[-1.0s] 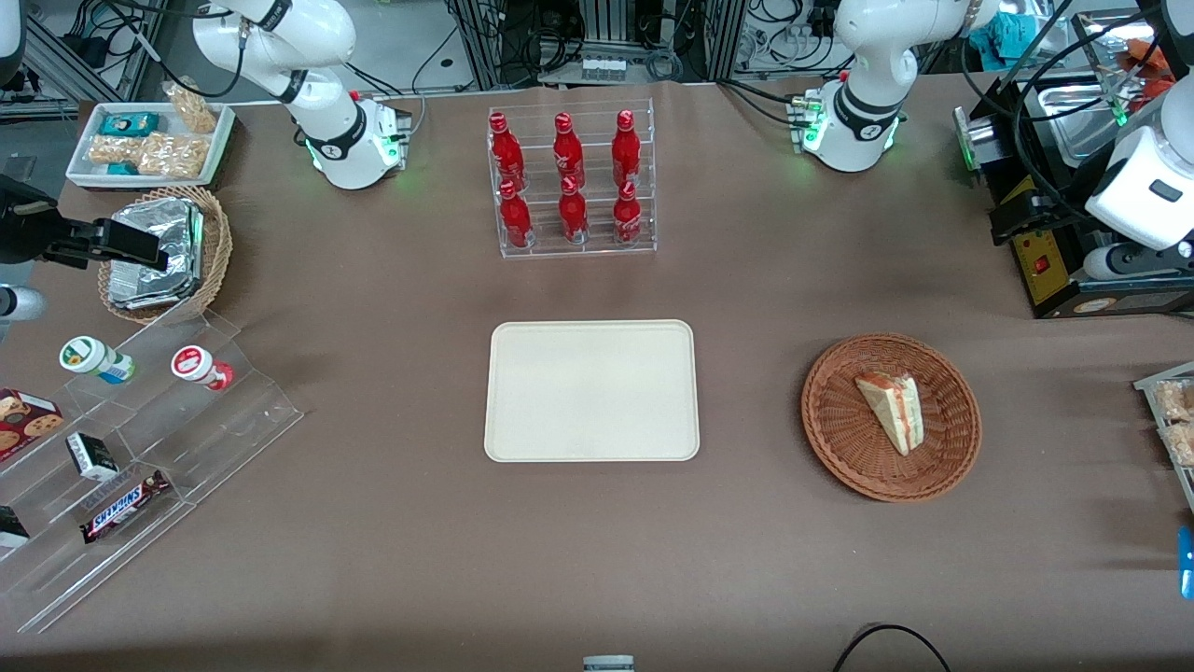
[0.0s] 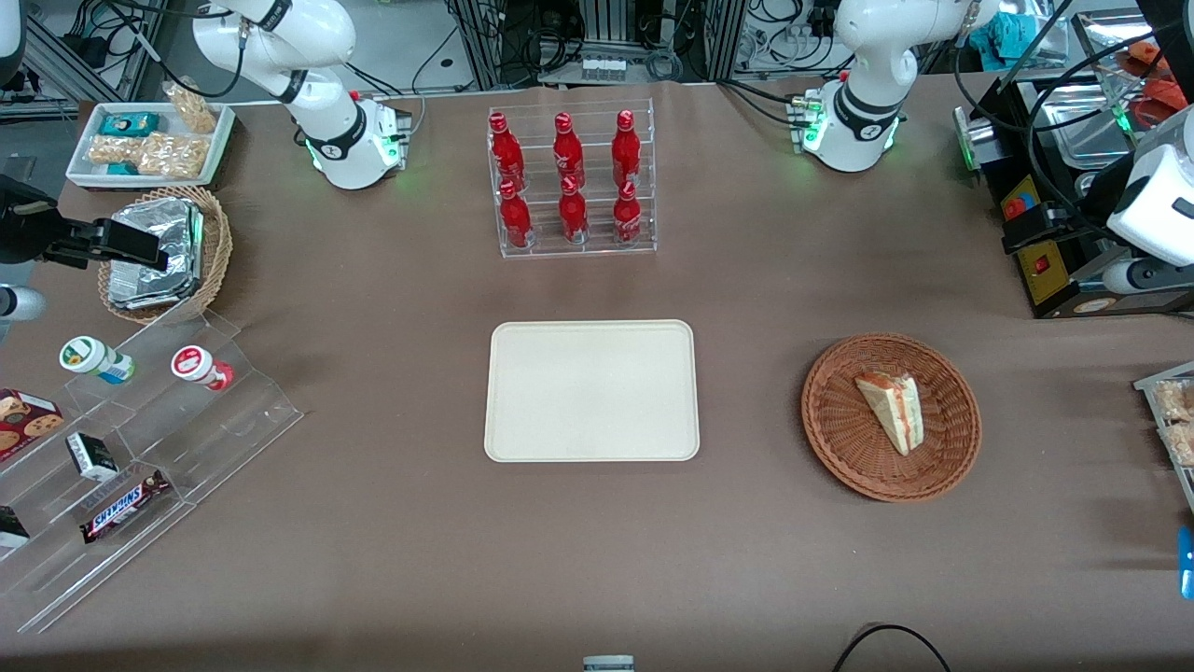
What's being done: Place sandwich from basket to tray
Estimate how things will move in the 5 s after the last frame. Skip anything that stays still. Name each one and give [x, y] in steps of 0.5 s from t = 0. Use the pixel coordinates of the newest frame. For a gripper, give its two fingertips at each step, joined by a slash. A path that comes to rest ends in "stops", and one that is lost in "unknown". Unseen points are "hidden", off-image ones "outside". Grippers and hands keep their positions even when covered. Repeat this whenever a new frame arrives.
triangular sandwich: [894, 409] [894, 409] [894, 409] [894, 409] [894, 409] [894, 409] [894, 409] [890, 406] [864, 387] [739, 362] [645, 355]
gripper: [1008, 247]/[1085, 234] [1010, 249]/[1087, 236] [1020, 260]/[1094, 245] [963, 352]/[1018, 335] [918, 389]/[961, 363] [882, 405]/[923, 378] [871, 401]/[910, 374] [880, 396]/[900, 382] [869, 371]/[878, 365] [730, 327]/[742, 325] [618, 319]/[631, 317]

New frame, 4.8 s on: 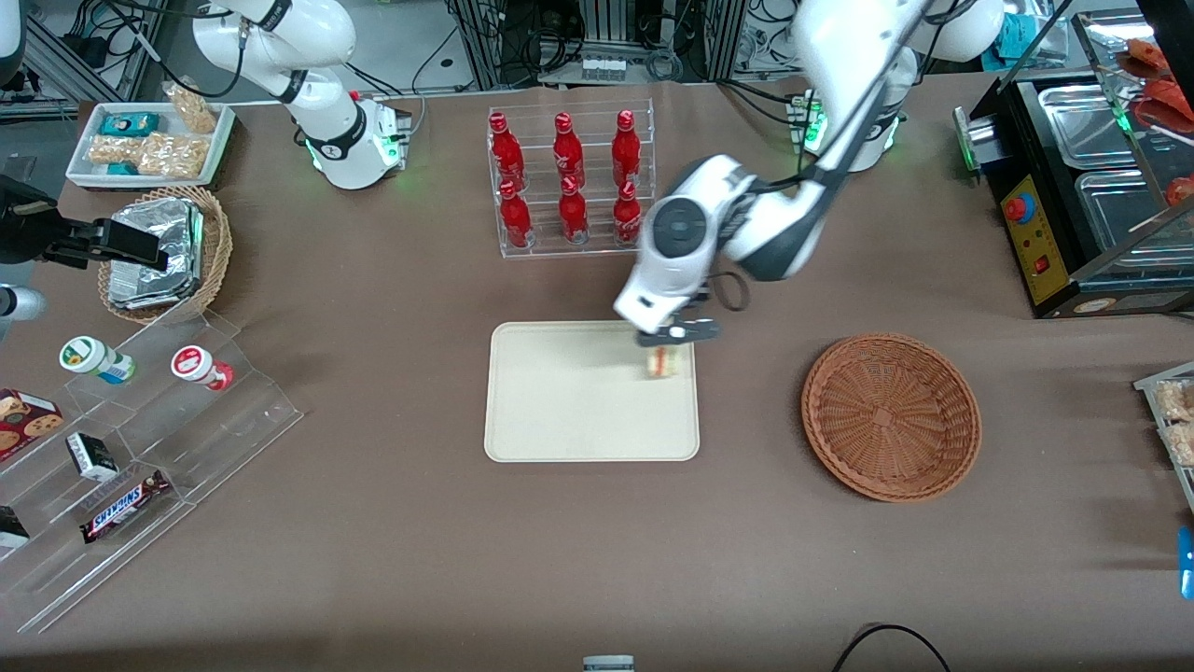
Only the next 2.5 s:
triangular sandwich: [659, 351] [628, 359] [599, 368] stops
gripper: [658, 313]/[670, 311] [590, 332]/[611, 328] [579, 347]/[626, 336] [708, 336]/[766, 315] [909, 296]/[974, 276] [972, 211]/[1043, 188]

